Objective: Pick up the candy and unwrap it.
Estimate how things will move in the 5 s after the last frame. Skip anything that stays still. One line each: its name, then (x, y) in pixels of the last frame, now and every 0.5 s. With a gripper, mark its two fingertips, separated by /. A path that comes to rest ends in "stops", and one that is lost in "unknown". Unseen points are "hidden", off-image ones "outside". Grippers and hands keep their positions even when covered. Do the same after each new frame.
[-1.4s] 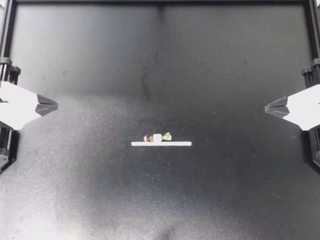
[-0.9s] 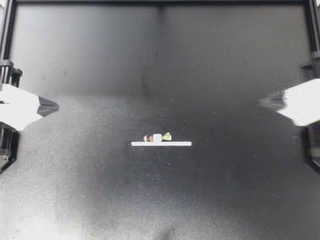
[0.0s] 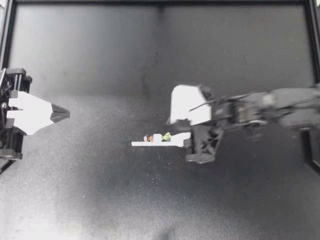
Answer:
red, white and green candy wrapper: (158, 137) (158, 137) (158, 137) (157, 134) (156, 125) (155, 117) (155, 117) (154, 119) (156, 119) stops
robot's left gripper: (61, 112)/(61, 113) (61, 113)/(61, 113) (61, 113)/(61, 114) (61, 114)/(61, 114) (70, 117)/(70, 118) (99, 106)/(98, 136) (128, 107)/(127, 135) (135, 111)/(135, 132) (136, 117)/(136, 118) (135, 116)/(135, 116) (140, 116)/(140, 116)
robot's right gripper: (169, 142)/(170, 116) (167, 146)/(169, 122) (168, 146)/(169, 123) (168, 141)/(169, 129) (166, 132)/(166, 132) (169, 118)/(169, 117) (168, 119)/(168, 119) (168, 121)/(168, 120) (169, 121)/(169, 121) (177, 118)/(177, 118) (169, 119)/(169, 119)

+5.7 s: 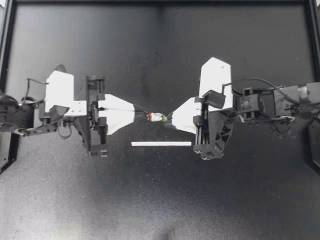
red, white and green candy wrapper: (157, 117) (157, 117) (158, 117) (158, 119) (156, 122) (155, 122) (155, 123) (156, 123) (156, 125) stops
robot's left gripper: (139, 111)/(139, 111) (131, 112)/(131, 112) (138, 111)/(138, 111) (138, 112)/(138, 112) (133, 113)/(133, 113) (133, 113)/(133, 113) (134, 113)/(134, 113) (135, 114)/(135, 114) (133, 115)/(133, 117) (137, 103)/(138, 130) (149, 103)/(151, 130)
robot's right gripper: (168, 120)/(168, 120) (174, 120)/(174, 120) (173, 120)/(173, 120) (171, 124)/(172, 117) (168, 127)/(169, 96) (156, 126)/(158, 96) (154, 126)/(157, 102) (155, 118)/(156, 113) (157, 117)/(157, 115) (157, 117)/(157, 115) (157, 122)/(157, 120)

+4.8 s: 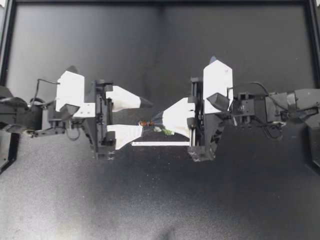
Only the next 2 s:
robot's left gripper: (144, 102)/(146, 129) (149, 99)/(153, 124) (149, 109)/(150, 135) (153, 102)/(155, 128) (150, 93)/(155, 116)
robot's right gripper: (157, 120)/(157, 118) (158, 121)/(159, 119) (162, 118)/(163, 116) (162, 126)/(162, 124) (163, 127)/(163, 125)

